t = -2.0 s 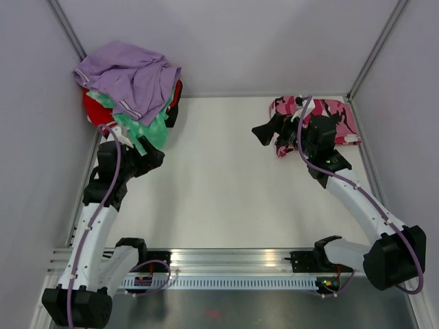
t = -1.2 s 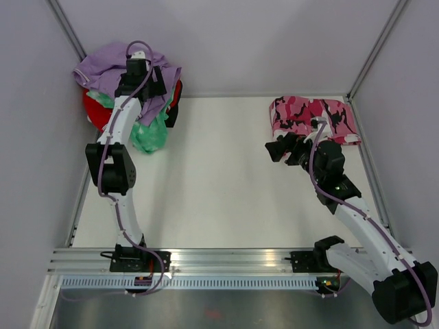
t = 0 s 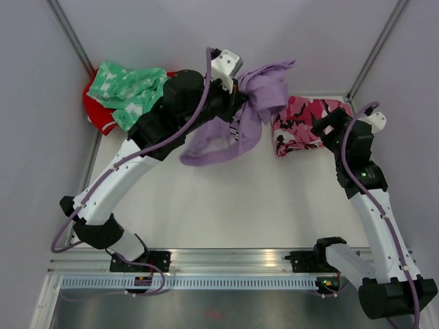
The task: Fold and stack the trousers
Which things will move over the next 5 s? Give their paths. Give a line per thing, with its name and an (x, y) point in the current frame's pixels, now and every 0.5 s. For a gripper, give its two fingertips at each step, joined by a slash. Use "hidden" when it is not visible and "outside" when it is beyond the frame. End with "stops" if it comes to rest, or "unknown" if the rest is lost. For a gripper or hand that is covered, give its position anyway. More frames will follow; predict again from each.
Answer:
purple trousers: (240, 115) (241, 163) (203, 151) (220, 188) (221, 190) (222, 189) (196, 181) (154, 169) (156, 168) (152, 169) (158, 165)
robot's left gripper: (245, 94)/(245, 94) (213, 157)/(213, 157) (195, 137)/(195, 137) (200, 159)/(224, 161) (158, 197)/(177, 186) (178, 187)/(185, 180) (157, 121)/(157, 121) (155, 125)/(155, 125) (158, 123)/(158, 123) (143, 124)/(143, 124) (136, 125)/(136, 125)
robot's right gripper: (316, 121)/(335, 136) (303, 144)/(322, 154) (279, 152)/(298, 160) (285, 148)/(305, 154) (248, 186)/(266, 186) (252, 180)/(269, 183) (259, 171)/(277, 176) (229, 185)/(244, 181) (192, 172)/(203, 163) (187, 186)/(196, 179) (198, 163)/(198, 163)

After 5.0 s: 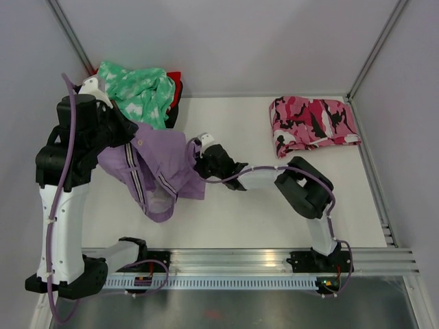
purple trousers: (152, 167) (225, 134) (206, 167) (203, 176) (213, 180) (212, 180) (209, 180) (206, 180) (204, 180) (203, 184) (201, 187)
robot's left gripper: (136, 125)/(136, 125) (139, 123)/(139, 123) (138, 174)/(138, 174) (114, 176)/(133, 162) (147, 210)/(163, 194) (154, 231)/(165, 219) (147, 207)/(147, 207) (89, 187)/(101, 177) (137, 156)/(160, 148) (219, 173)/(240, 178) (215, 198)/(231, 202)
robot's right gripper: (196, 167)/(196, 167) (323, 94)/(323, 94) (291, 160)/(291, 160) (259, 202)/(275, 198) (248, 134)/(270, 134) (252, 152)/(272, 153) (263, 158)/(283, 161) (280, 162)/(301, 169) (290, 186)/(295, 187) (305, 178)/(305, 178) (293, 174)/(316, 182)

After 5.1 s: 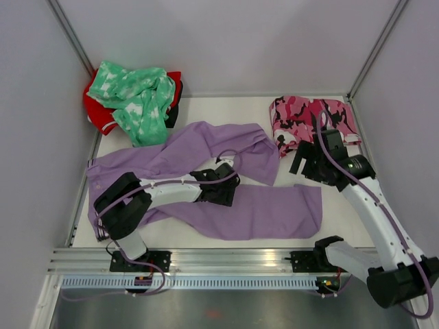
folded pink camouflage trousers: (313, 123) (313, 123) (313, 123) (298, 139) (298, 139) (298, 139) (298, 136) (310, 119) (319, 113) stops
robot's left gripper: (214, 198)/(229, 202) (212, 210)/(213, 210) (176, 181)/(196, 176) (152, 172)/(170, 162) (153, 172)/(171, 162) (155, 168)/(173, 159) (157, 170)/(175, 161) (154, 172)/(172, 163) (153, 172)/(172, 163) (157, 168)/(176, 161) (155, 172)/(175, 166)
robot's right gripper: (291, 170)/(314, 178) (268, 162)/(286, 164) (273, 159)/(273, 159) (313, 112)/(313, 112) (284, 176)/(303, 170) (295, 114)/(319, 116) (289, 142)/(308, 144) (303, 120)/(322, 124) (312, 113)/(330, 120) (313, 115)/(332, 123) (299, 165)/(314, 176)

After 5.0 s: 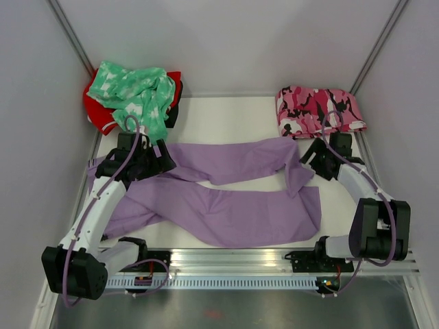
purple trousers: (205, 194) (205, 194) (209, 192) (214, 191) (213, 193) (213, 193) (213, 193) (213, 193) (215, 188) (219, 186) (223, 188)
robot's left gripper: (155, 172)/(175, 165) (154, 176)/(174, 170) (152, 178)/(172, 171) (144, 179)/(166, 171) (146, 180)/(168, 172) (153, 183)/(173, 176) (153, 185)/(174, 178) (152, 185)/(173, 178) (150, 184)/(171, 177) (145, 184)/(167, 177) (145, 186)/(167, 177)
robot's right gripper: (300, 159)/(315, 170) (302, 172)/(314, 182) (315, 166)/(315, 166) (331, 146)/(347, 153) (312, 169)/(332, 179) (309, 198)/(324, 213) (317, 194)/(320, 197) (320, 200)/(320, 200) (361, 181)/(361, 181) (378, 199)/(378, 199) (339, 159)/(357, 176)

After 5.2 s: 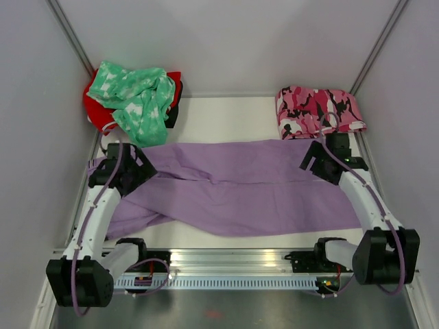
robot's left gripper: (135, 187)/(154, 173) (99, 217)/(107, 194) (109, 234)/(112, 216) (80, 199)/(80, 199) (89, 219)/(97, 196) (111, 239)/(113, 218) (112, 228)/(112, 228) (81, 200)/(81, 200) (74, 206)/(88, 183) (159, 165)/(178, 159) (165, 156)/(185, 151)
robot's right gripper: (303, 167)/(323, 177) (288, 185)/(305, 193) (281, 177)/(297, 184) (283, 177)/(300, 185) (281, 177)/(299, 185) (280, 177)/(298, 185) (281, 177)/(298, 185) (282, 178)/(299, 186) (282, 176)/(300, 183) (311, 150)/(329, 160) (323, 158)/(343, 165)

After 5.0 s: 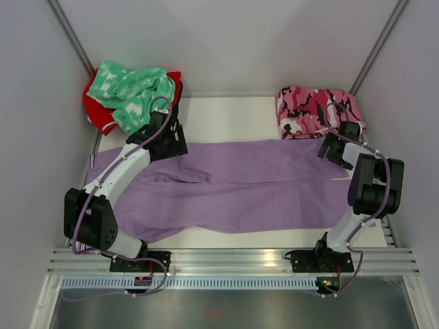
purple trousers: (222, 189) (227, 192) (232, 195) stops
robot's left gripper: (165, 156)/(185, 151) (163, 158)/(184, 155) (155, 158)/(177, 155) (132, 180)/(150, 167) (136, 177)/(139, 175) (138, 164)/(138, 164) (124, 162)/(141, 148) (120, 178)/(137, 161) (125, 186)/(142, 168) (126, 191)/(143, 173) (124, 199)/(137, 178)
robot's right gripper: (323, 157)/(343, 165) (335, 156)/(335, 156) (364, 173)/(364, 173) (357, 154)/(360, 156) (328, 125)/(348, 133) (296, 151)/(314, 158) (292, 148)/(312, 156) (369, 175)/(377, 199) (360, 213)/(360, 236) (359, 224)/(357, 243) (362, 230)/(362, 230)

